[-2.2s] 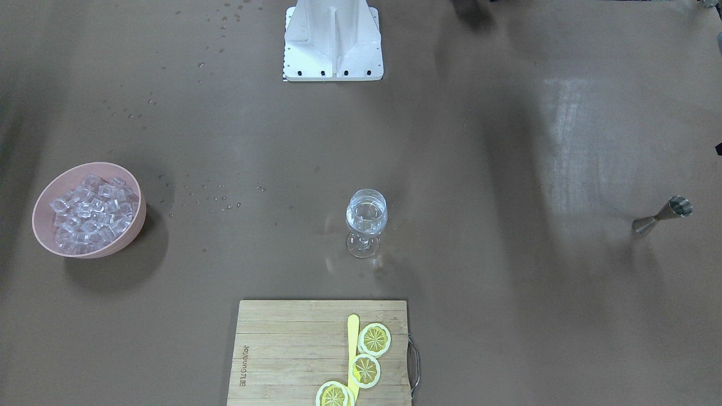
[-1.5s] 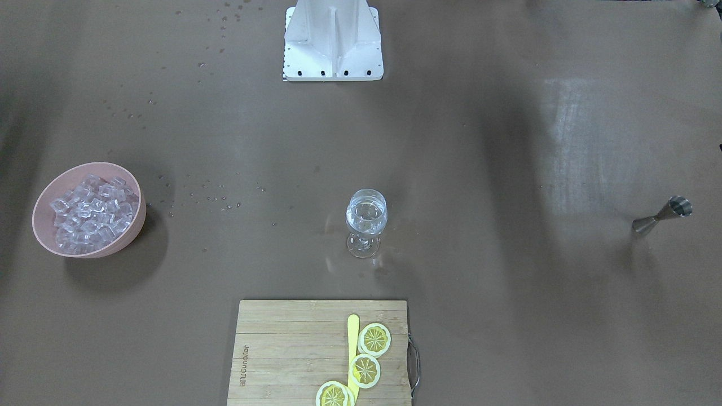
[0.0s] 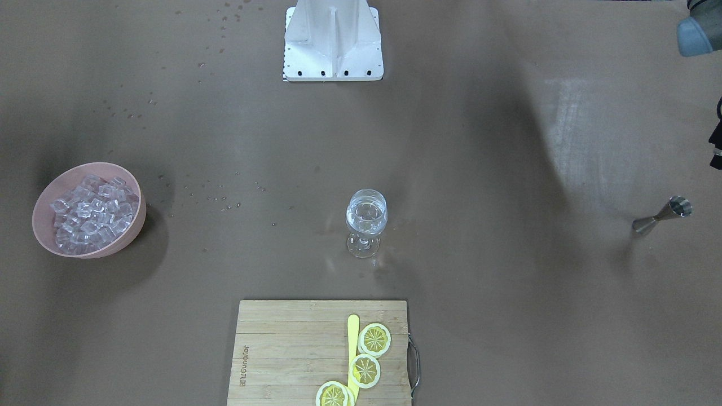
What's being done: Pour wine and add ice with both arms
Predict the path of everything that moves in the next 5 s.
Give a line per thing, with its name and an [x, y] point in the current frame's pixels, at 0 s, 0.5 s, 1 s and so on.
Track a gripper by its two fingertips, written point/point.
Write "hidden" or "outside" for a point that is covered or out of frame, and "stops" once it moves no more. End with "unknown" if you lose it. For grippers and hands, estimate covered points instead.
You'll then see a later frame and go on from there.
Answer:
robot's left gripper: outside/[717, 167] outside/[684, 173] [712, 180]/[674, 183] [696, 187]/[658, 191] [688, 199]/[651, 203] [672, 208]/[637, 213] [673, 208]/[639, 213] [673, 209]/[639, 214] [670, 212]/[638, 217] [668, 217]/[638, 222] [674, 220]/[644, 225]
robot's right gripper: outside [38, 242]/outside [64, 235]/[42, 229] [86, 225]/[64, 220] [101, 219]/[79, 213] [96, 210]/[74, 204] [95, 208]/[78, 204] [105, 211]/[86, 208] [107, 214]/[88, 210] stops

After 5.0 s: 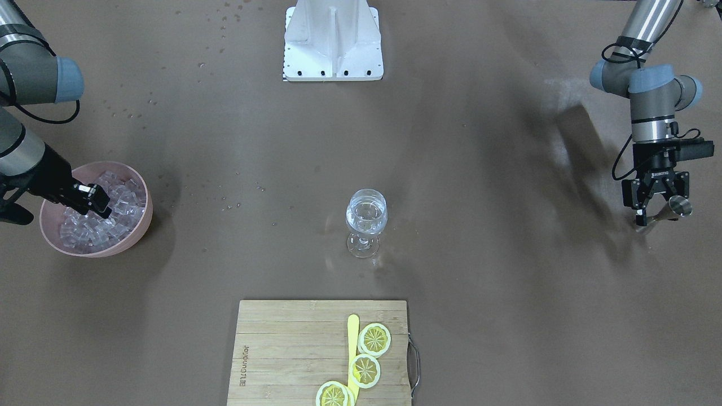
steel jigger: [663, 214] [666, 215] [669, 216] [671, 216] [663, 224] [649, 222] [630, 215] [590, 217] [537, 210] [483, 199] [452, 191]
clear ice cube: [113, 230] [113, 230] [113, 230] [113, 230] [113, 230] [113, 230] [113, 230] [115, 230] [111, 225] [102, 220] [66, 219]
robot's left gripper: [674, 220]/[644, 225] [678, 222]/[651, 227] [670, 227]/[658, 229] [669, 229]/[660, 231] [663, 239]/[653, 240] [649, 241]/[639, 241] [630, 235]/[618, 236] [595, 240]/[582, 241] [535, 235]/[522, 236] [490, 226]/[477, 227] [462, 217]/[450, 218]
robot's right gripper: [110, 216]/[89, 212] [102, 219]/[82, 215] [109, 231]/[87, 227] [120, 246]/[97, 241] [113, 243]/[91, 238] [109, 242]/[87, 237] [113, 237]/[92, 232] [119, 234]/[97, 229] [116, 232]/[106, 230] [106, 223]/[95, 221] [67, 223]/[57, 221]

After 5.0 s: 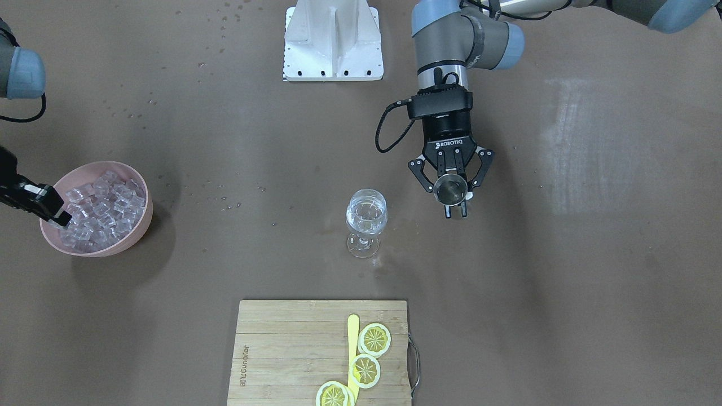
steel jigger: [452, 191] [438, 188] [423, 186] [409, 184] [406, 184] [404, 185] [406, 187] [404, 185] [401, 182] [399, 179] [465, 187]
clear ice cube: [65, 219] [72, 227] [78, 234] [84, 242] [91, 247] [94, 251] [90, 252] [82, 255] [71, 259] [61, 262] [138, 246]
robot's left gripper: [463, 217]/[450, 218] [437, 208]/[426, 209] [431, 202]/[420, 204] [421, 202]/[410, 203] [416, 202]/[406, 204] [418, 201]/[408, 203] [419, 202]/[410, 204] [420, 202]/[412, 204] [424, 201]/[415, 203] [413, 197]/[404, 199] [446, 200]/[434, 201]
robot's right gripper: [68, 223]/[58, 221] [64, 230]/[52, 229] [72, 238]/[59, 238] [94, 244]/[80, 244] [102, 248]/[88, 249] [108, 250]/[94, 251] [103, 251]/[89, 252] [94, 254]/[80, 255] [72, 258]/[57, 260] [69, 261]/[53, 262] [133, 257]/[118, 258]

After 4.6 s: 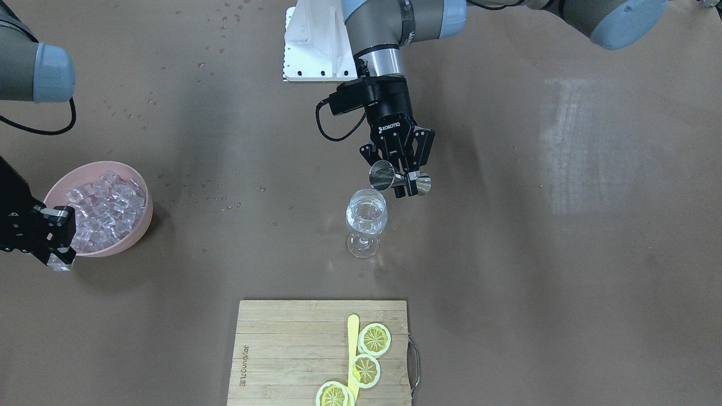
steel jigger: [398, 178] [475, 188] [552, 198] [609, 214] [661, 233] [698, 245] [702, 240] [706, 236] [704, 231] [686, 228] [680, 226]
clear ice cube: [60, 263] [151, 243] [242, 224] [297, 216] [341, 211] [372, 207] [372, 207] [371, 206] [371, 207] [368, 212] [367, 214]
robot's left gripper: [413, 196]/[403, 198] [457, 202]/[445, 204] [551, 220]/[537, 221] [630, 254]/[617, 254] [669, 270]/[658, 269] [704, 254]/[695, 254] outside outside [708, 242]/[698, 243] [683, 240]/[674, 240] [675, 239]/[666, 239]
robot's right gripper: [71, 261]/[56, 262] [151, 255]/[136, 257] [262, 225]/[247, 227] [328, 210]/[314, 212] [368, 216]/[354, 217] [386, 212]/[372, 213] [381, 214]/[368, 215] [383, 212]/[370, 214] [380, 208]/[363, 210] [373, 205]/[322, 211] [265, 246]/[209, 253]

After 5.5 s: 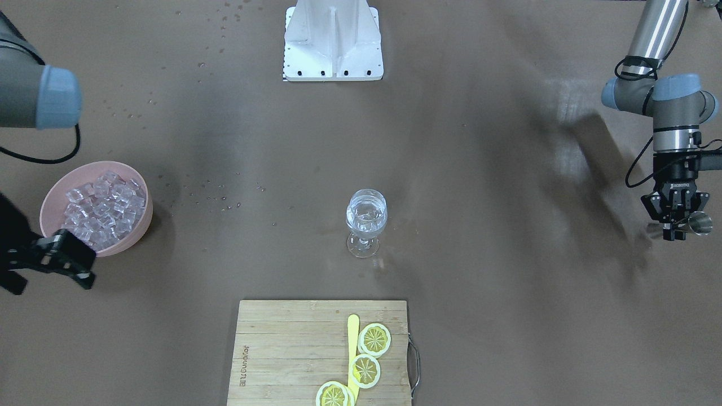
steel jigger: [681, 226] [676, 226] [670, 227] [665, 224] stops
robot's left gripper: [679, 239]/[670, 240] [672, 239]/[663, 240] [667, 239]/[658, 240] [670, 238]/[651, 239] [679, 230]/[642, 231] [677, 220]/[640, 219] [680, 215]/[642, 214] [689, 212]/[651, 212] [708, 214]/[669, 214] outside/[695, 220] outside
robot's right gripper: [96, 285]/[33, 289] outside outside outside outside outside outside stops

